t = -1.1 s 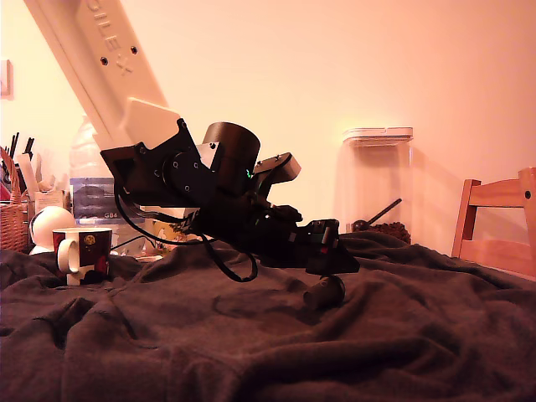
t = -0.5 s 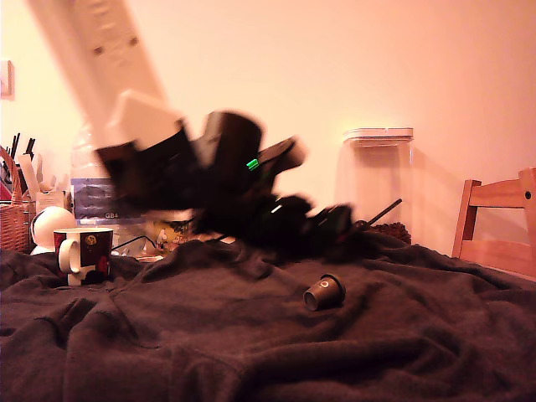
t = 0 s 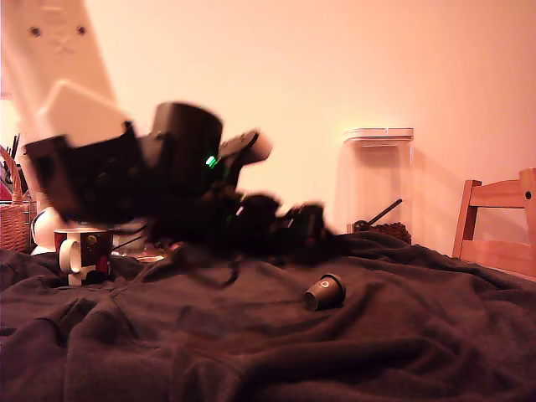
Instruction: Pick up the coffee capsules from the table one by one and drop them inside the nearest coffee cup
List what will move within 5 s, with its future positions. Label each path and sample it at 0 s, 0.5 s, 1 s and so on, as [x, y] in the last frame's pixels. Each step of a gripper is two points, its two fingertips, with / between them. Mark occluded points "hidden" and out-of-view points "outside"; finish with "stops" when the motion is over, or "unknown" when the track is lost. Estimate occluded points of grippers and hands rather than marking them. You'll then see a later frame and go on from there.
dark coffee capsule: [324, 292] [324, 292] [324, 292] [324, 292] [326, 292] [320, 268] [311, 237] [303, 206] [236, 163] [183, 144] [104, 146]
gripper: [319, 245]/[352, 245] [305, 275]/[339, 277] [308, 284]/[342, 288] [310, 289]/[342, 293] [317, 293]/[333, 295] [319, 292]/[332, 294] [318, 272]/[331, 273] [292, 204]/[305, 203] [231, 160]/[244, 158] [167, 141]/[180, 139] [85, 140]/[99, 139]

